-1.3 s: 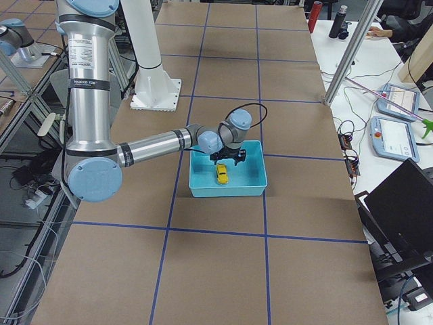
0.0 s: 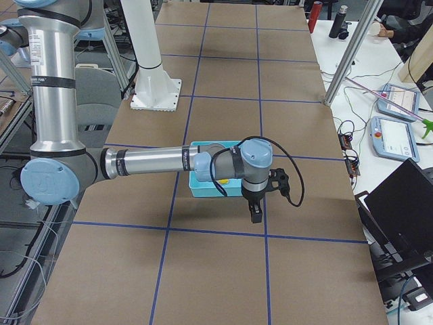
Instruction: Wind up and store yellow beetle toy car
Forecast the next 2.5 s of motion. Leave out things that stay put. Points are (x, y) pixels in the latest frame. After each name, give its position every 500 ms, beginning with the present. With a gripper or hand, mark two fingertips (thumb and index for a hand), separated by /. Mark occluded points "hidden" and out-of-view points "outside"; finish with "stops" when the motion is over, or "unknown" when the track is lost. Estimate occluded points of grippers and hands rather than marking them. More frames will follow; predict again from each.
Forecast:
human hand: (376, 31)/(378, 24) (376, 34)/(373, 28) (375, 37)/(369, 33) stops
robot's right gripper: (249, 198)/(254, 221) (245, 204)/(246, 228) stops

